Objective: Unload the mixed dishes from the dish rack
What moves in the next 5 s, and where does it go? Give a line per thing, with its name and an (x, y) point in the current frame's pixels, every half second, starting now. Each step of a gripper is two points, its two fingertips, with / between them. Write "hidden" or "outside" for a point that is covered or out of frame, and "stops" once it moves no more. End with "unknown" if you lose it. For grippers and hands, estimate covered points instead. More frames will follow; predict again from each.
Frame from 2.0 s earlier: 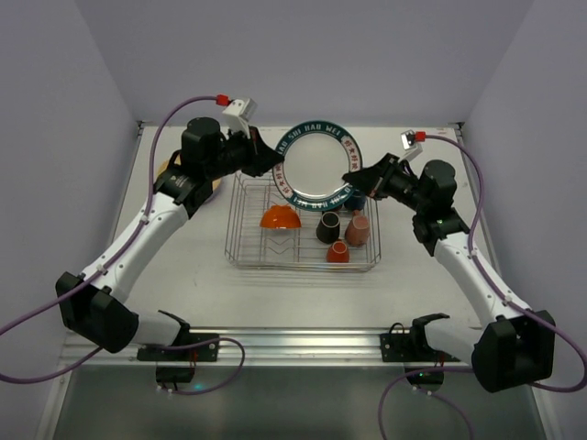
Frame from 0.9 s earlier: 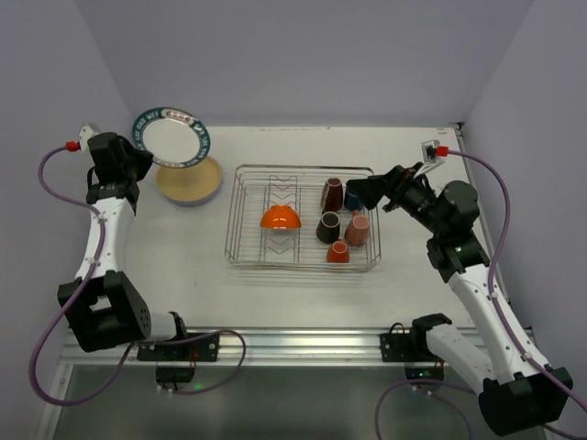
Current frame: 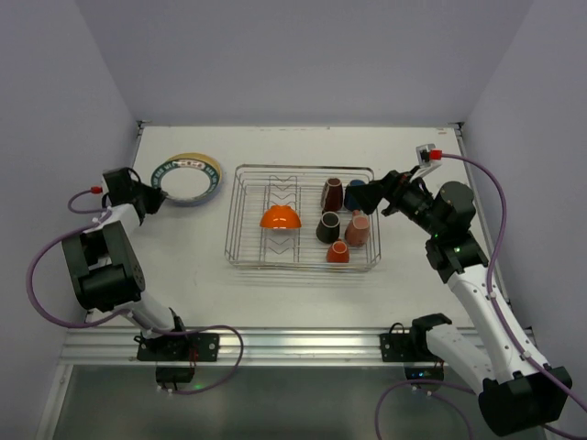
robot's left gripper: (165, 194)/(165, 194) (166, 194)/(169, 181) (156, 191)/(167, 165) (157, 191)/(173, 167) (162, 197)/(180, 174) (157, 187)/(177, 166) (156, 172)/(183, 153) (163, 206)/(195, 195) (164, 218)/(196, 208) stops
robot's right gripper: (348, 188)/(368, 183) (346, 192)/(364, 186) (344, 193)/(363, 188) (343, 194)/(363, 190) (348, 193)/(371, 191) (347, 192)/(370, 191) (310, 200)/(342, 189) (281, 221)/(305, 193) (283, 237)/(293, 209) (279, 232)/(285, 205) (281, 220)/(286, 196)

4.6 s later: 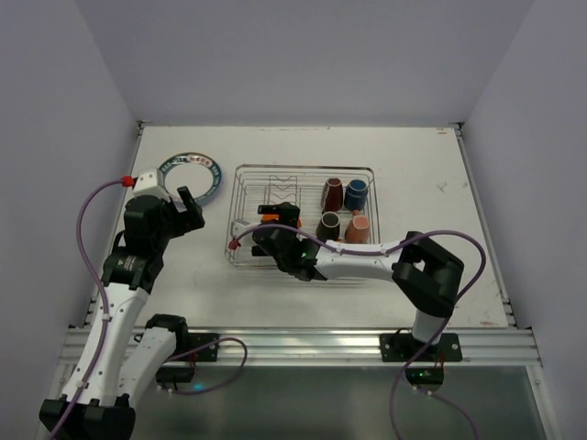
orange bowl with white interior: (281, 217) (281, 217) (281, 216) (280, 216) (279, 215) (279, 215) (280, 214) (278, 199) (278, 195) stops
robot's right gripper: (280, 230)/(285, 203) (280, 219)/(285, 196) (279, 216)/(283, 196) (280, 216)/(284, 196) (282, 213)/(285, 194) (282, 212)/(285, 193) (282, 211)/(286, 192) (284, 196)/(290, 182) (288, 192)/(289, 189) (288, 189)/(289, 187) (292, 186)/(293, 185)

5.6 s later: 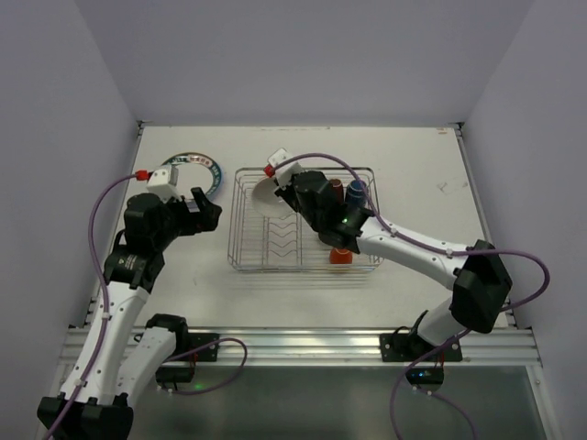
orange bowl with white interior: (272, 197) (284, 203) (286, 211) (286, 213) (242, 194) (175, 206) (174, 224) stops
robot's left gripper: (189, 211)/(220, 208) (228, 189)/(259, 193) (247, 197)/(272, 202) (267, 203)/(267, 203) (244, 197)/(244, 197) (155, 236)/(155, 236) (161, 245)/(164, 240) (136, 218)/(161, 195) (193, 219)/(226, 216) stops
robot's right gripper: (290, 181)/(292, 180) (304, 195)/(305, 194) (304, 207)/(305, 206) (302, 204)/(304, 203) (308, 204)/(341, 195) (359, 203)/(393, 202) (356, 204)/(390, 202) (348, 208)/(381, 204) (314, 209)/(346, 207) (314, 217)/(345, 216) (317, 220)/(346, 219)

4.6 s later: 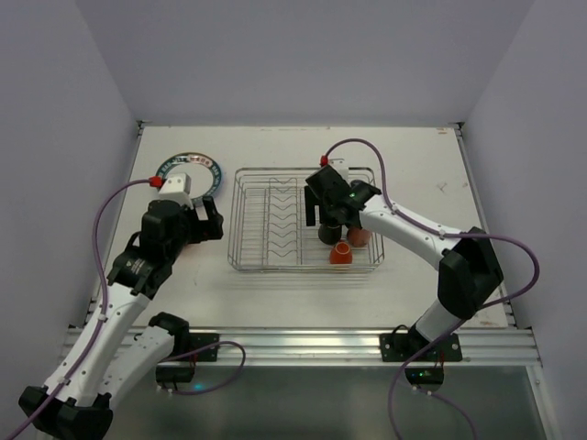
black mug: (330, 229) (330, 229) (329, 228) (328, 225) (324, 216) (314, 210) (306, 211) (301, 211) (296, 204) (255, 199) hidden
robot's left gripper: (188, 220)/(222, 217) (191, 219)/(224, 218) (192, 220)/(225, 218) (191, 219)/(224, 218) (194, 220)/(227, 219) (259, 209)/(269, 223) (285, 217)/(284, 236) (299, 225)/(299, 232) (299, 224)/(299, 225) (266, 204)/(266, 204) (211, 211)/(212, 211)
robot's right gripper: (315, 219)/(345, 217) (317, 221)/(345, 220) (320, 225)/(339, 224) (320, 225)/(339, 223) (321, 212)/(340, 212) (316, 207)/(332, 205) (309, 211)/(319, 207) (306, 214)/(314, 210) (303, 219)/(312, 212) (334, 210)/(356, 206) (340, 216)/(369, 209)

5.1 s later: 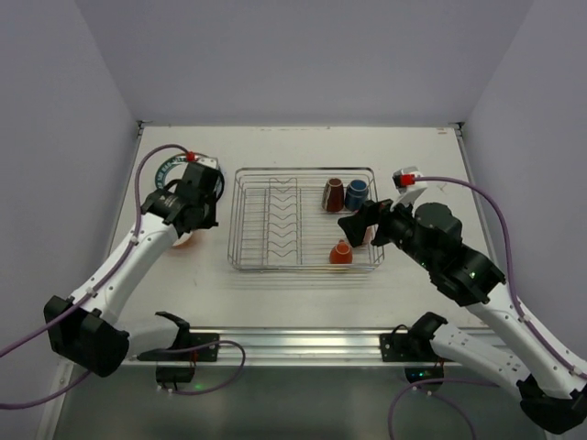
black mug: hidden (203, 237) (207, 248) (210, 249) (212, 248) (212, 248) hidden hidden hidden hidden hidden
small orange mug: (341, 253) (341, 253) (341, 253) (341, 253) (341, 253) (341, 253) (341, 253) (339, 253) (335, 253) (329, 244) (320, 230)
robot's left gripper: (206, 221)/(206, 221) (212, 242)/(215, 243) (209, 247)/(219, 248) (199, 236)/(218, 237) (226, 202)/(261, 209) (319, 216)/(350, 231) (330, 238)/(358, 254) (333, 245)/(354, 257) (334, 246)/(351, 254) (326, 235)/(343, 243) (310, 217)/(330, 222)
robot's right gripper: (340, 219)/(369, 211) (340, 227)/(369, 217) (341, 230)/(370, 219) (341, 230)/(370, 219) (354, 221)/(386, 215) (385, 209)/(418, 216) (387, 209)/(420, 216) (393, 210)/(426, 218) (393, 210)/(425, 218) (390, 211)/(422, 218) (369, 214)/(398, 217)

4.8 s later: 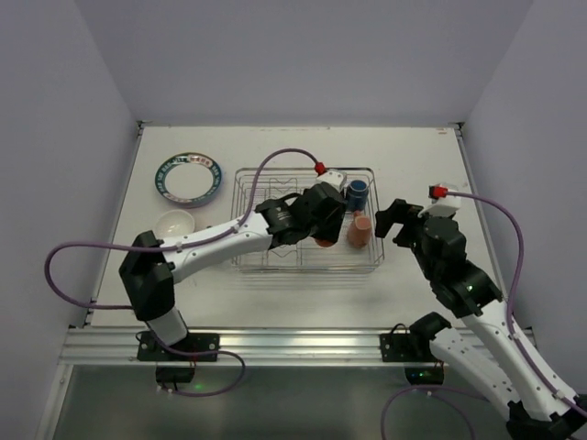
small orange mug: (325, 236) (310, 219) (316, 220) (329, 223) (334, 218) (337, 214) hidden (404, 172) stops
robot's left gripper: (319, 223)/(338, 229) (296, 206)/(315, 208) (307, 216)/(318, 214) (325, 219)/(334, 216) (327, 216)/(336, 214) (252, 186)/(284, 180) (218, 207)/(255, 211) (223, 216)/(260, 225) (227, 218)/(263, 228) (259, 219)/(293, 228) (341, 208)/(370, 222)
robot's right gripper: (377, 212)/(409, 218) (345, 233)/(363, 216) (334, 251)/(337, 223) (332, 247)/(331, 229) (331, 238)/(331, 237) (341, 206)/(342, 206) (396, 157)/(396, 157) (395, 169)/(395, 169) (393, 175)/(399, 175) (393, 164)/(425, 172) (396, 212)/(424, 224)

